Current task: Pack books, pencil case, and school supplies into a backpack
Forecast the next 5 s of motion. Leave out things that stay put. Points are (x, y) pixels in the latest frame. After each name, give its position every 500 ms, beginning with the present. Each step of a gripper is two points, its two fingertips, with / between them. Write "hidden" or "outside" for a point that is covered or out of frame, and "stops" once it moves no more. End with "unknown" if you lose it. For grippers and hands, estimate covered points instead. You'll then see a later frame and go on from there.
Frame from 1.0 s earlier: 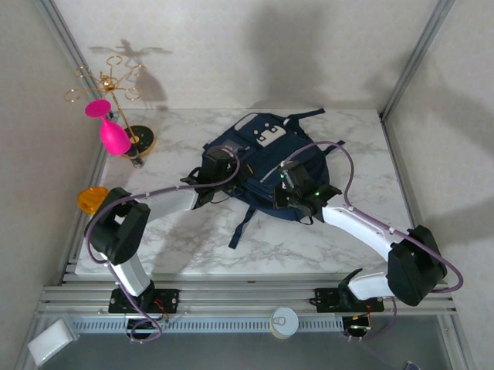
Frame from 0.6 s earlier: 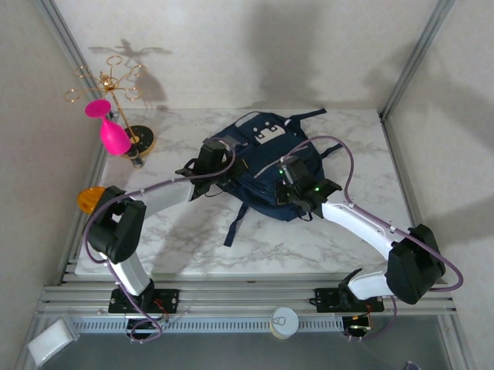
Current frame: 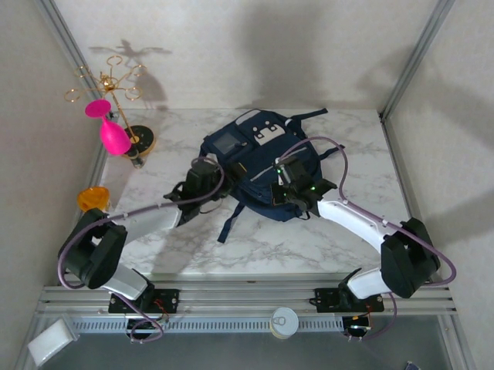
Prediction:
navy blue backpack: (264, 163) (264, 162) (262, 161) (252, 163) (243, 165) (241, 164) (240, 163) stops
left gripper: (246, 170)/(242, 177) (265, 177)/(259, 192) (262, 181)/(258, 190) (237, 181)/(233, 187) (228, 179)/(224, 185) (239, 181)/(236, 187) (239, 177)/(235, 186) (234, 168)/(228, 182) (214, 167)/(198, 182) (171, 177)/(133, 190) (166, 172)/(129, 184)
right gripper: (272, 197)/(272, 193) (271, 199)/(271, 194) (273, 199)/(273, 195) (276, 195)/(276, 190) (269, 195)/(269, 190) (262, 198)/(262, 193) (268, 190)/(268, 184) (279, 179)/(280, 170) (299, 175)/(310, 170) (333, 181)/(370, 191) (331, 175)/(370, 183)

